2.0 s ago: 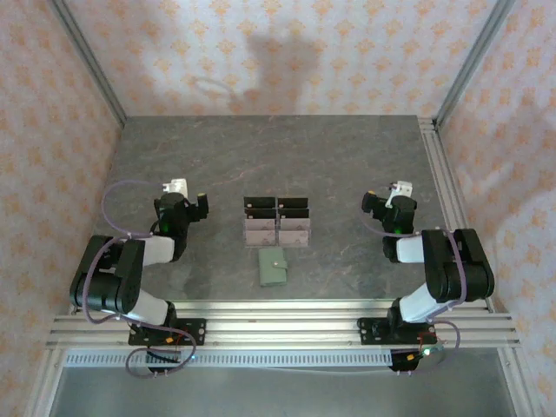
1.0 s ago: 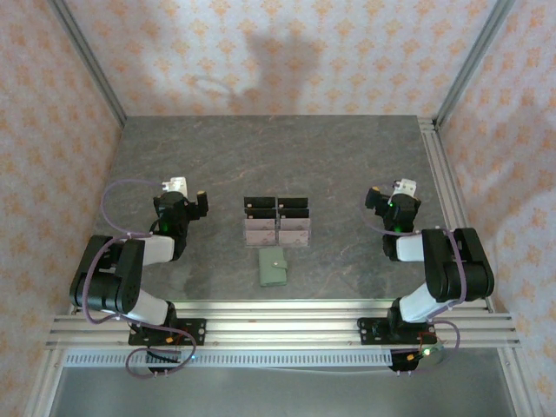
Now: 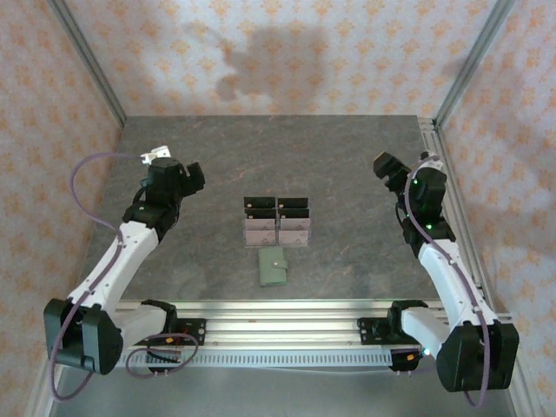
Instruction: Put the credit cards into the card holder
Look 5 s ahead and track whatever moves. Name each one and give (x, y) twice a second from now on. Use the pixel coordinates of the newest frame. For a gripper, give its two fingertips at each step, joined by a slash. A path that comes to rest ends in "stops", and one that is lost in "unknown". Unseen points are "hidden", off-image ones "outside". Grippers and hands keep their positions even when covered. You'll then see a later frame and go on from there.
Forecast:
clear stand with credit cards: (277, 222) (277, 222) (277, 222) (291, 211) (306, 201) stops
robot's left gripper: (160, 179)/(191, 168) (204, 218)/(232, 207) (232, 221)/(258, 212) (253, 214)/(278, 207) (274, 200)/(299, 194) (273, 196)/(299, 191) (217, 192)/(245, 180) (188, 213)/(216, 198) (186, 218)/(214, 202) stops
robot's right gripper: (384, 155)/(403, 169) (313, 216)/(333, 223) (303, 239)/(323, 244) (309, 234)/(323, 239) (328, 212)/(340, 218) (328, 211)/(345, 220) (298, 246)/(315, 247) (268, 259)/(283, 255) (273, 263)/(286, 259) (272, 264)/(287, 259) (278, 263)/(280, 263)

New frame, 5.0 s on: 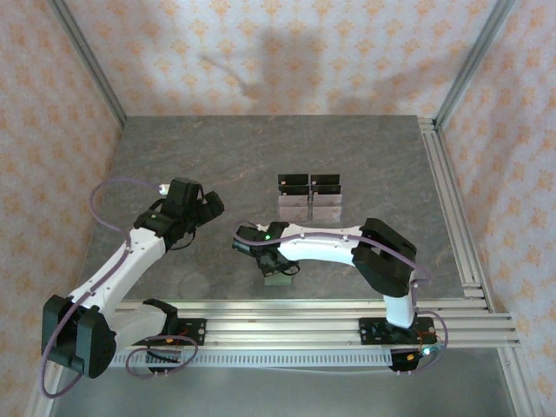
green card holder wallet: (277, 267) (278, 266) (277, 263) (277, 263) (279, 264) (278, 260) (277, 256) (276, 254) (275, 253) (277, 249) (271, 249)
robot's left gripper: (187, 219)/(214, 203) (194, 222)/(221, 207) (215, 233)/(240, 222) (214, 233)/(240, 221) (214, 232)/(239, 221) (214, 232)/(240, 221) (233, 233)/(256, 223) (251, 237)/(268, 229) (260, 237)/(272, 232) (266, 233)/(266, 233) (246, 228)/(263, 223)
robot's right gripper: (278, 263)/(280, 262) (278, 251)/(278, 251) (273, 245)/(288, 243) (273, 261)/(287, 257) (279, 262)/(287, 259) (286, 259)/(286, 259) (283, 249)/(283, 249) (282, 248)/(282, 248) (281, 247)/(281, 247) (290, 242)/(290, 242) (293, 239)/(293, 239)

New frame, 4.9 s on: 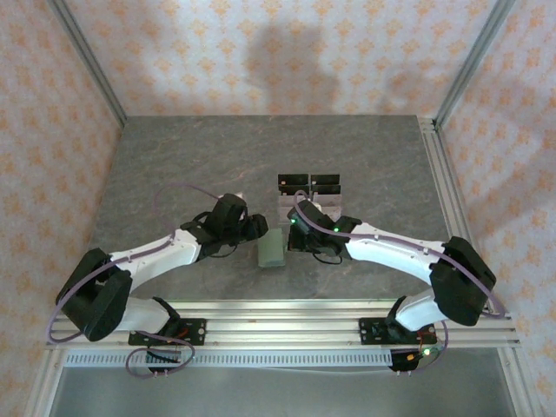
green card holder wallet: (271, 248) (272, 252) (273, 251) (274, 250) (275, 249) (277, 249) (280, 248) (284, 248) (287, 248) stops
robot's left gripper: (252, 228)/(264, 225) (241, 225)/(260, 220) (250, 233)/(269, 229) (254, 240)/(274, 237) (251, 240)/(265, 238) (252, 244)/(253, 244) (266, 232)/(270, 231) (278, 231)/(290, 230) (260, 233)/(272, 232) (235, 226)/(254, 222) (228, 231)/(257, 225)
robot's right gripper: (296, 239)/(296, 239) (284, 234)/(284, 234) (284, 233)/(284, 233) (284, 232)/(284, 232) (293, 229)/(293, 229) (306, 243)/(306, 243) (309, 244)/(309, 244) (308, 243)/(312, 244) (302, 235)/(311, 238) (284, 243)/(294, 246) (286, 235)/(300, 239)

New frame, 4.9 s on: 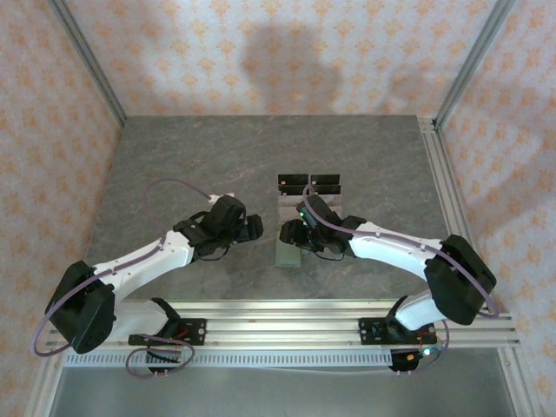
green card holder wallet: (288, 248) (288, 248) (285, 249) (275, 251) (262, 256) (254, 264) (253, 265) (253, 265) (253, 265) (272, 255) (278, 249)
robot's left gripper: (230, 230)/(256, 225) (221, 229)/(251, 223) (222, 229)/(252, 223) (220, 228)/(250, 220) (213, 220)/(244, 210) (205, 217)/(236, 205) (207, 215)/(238, 203) (208, 216)/(240, 205) (208, 216)/(239, 205) (219, 221)/(250, 212) (244, 228)/(275, 224)
robot's right gripper: (284, 235)/(298, 239) (288, 242)/(302, 246) (284, 242)/(297, 245) (272, 236)/(284, 240) (253, 242)/(265, 244) (242, 251)/(253, 253) (252, 245)/(263, 248) (266, 241)/(279, 242) (270, 251)/(275, 251) (289, 236)/(289, 236) (295, 238)/(295, 238)

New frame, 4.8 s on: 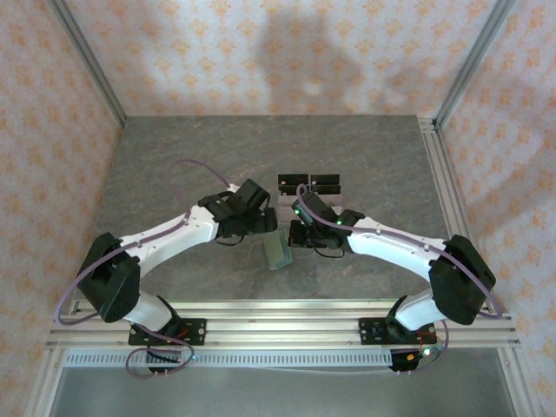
green card holder wallet: (277, 249) (279, 249) (281, 249) (284, 253) (289, 252) stops
robot's left gripper: (238, 226)/(269, 221) (249, 229)/(280, 224) (251, 232)/(281, 227) (235, 246)/(265, 241) (234, 244)/(265, 243) (241, 229)/(271, 227) (234, 230)/(265, 228) (228, 238)/(259, 237) (227, 241)/(258, 241) stops
robot's right gripper: (293, 236)/(293, 236) (295, 236)/(295, 236) (296, 235)/(296, 235) (313, 245)/(313, 245) (322, 242)/(331, 245) (305, 226)/(318, 229) (295, 241)/(308, 244) (295, 247)/(308, 250) stops

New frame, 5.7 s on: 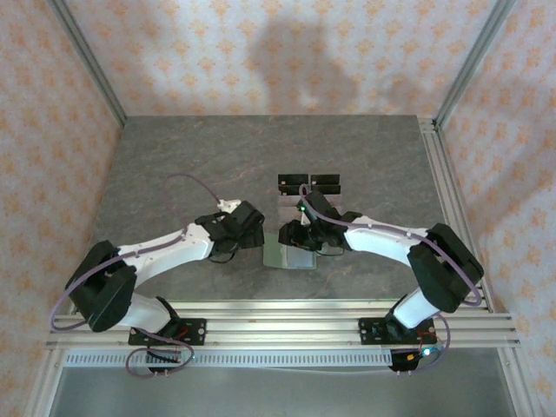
robot's left gripper: (224, 237)/(255, 233) (198, 237)/(230, 227) (224, 234)/(255, 229) (242, 237)/(272, 237) (239, 241)/(269, 241) (239, 241)/(269, 241) (238, 239)/(268, 239) (219, 236)/(250, 231) (208, 239)/(239, 232) stops
robot's right gripper: (281, 240)/(292, 243) (256, 244)/(268, 245) (301, 198)/(313, 201) (320, 201)/(334, 199) (322, 207)/(333, 203) (322, 210)/(331, 206) (304, 209)/(312, 203) (292, 207)/(300, 201) (290, 207)/(296, 200) stops

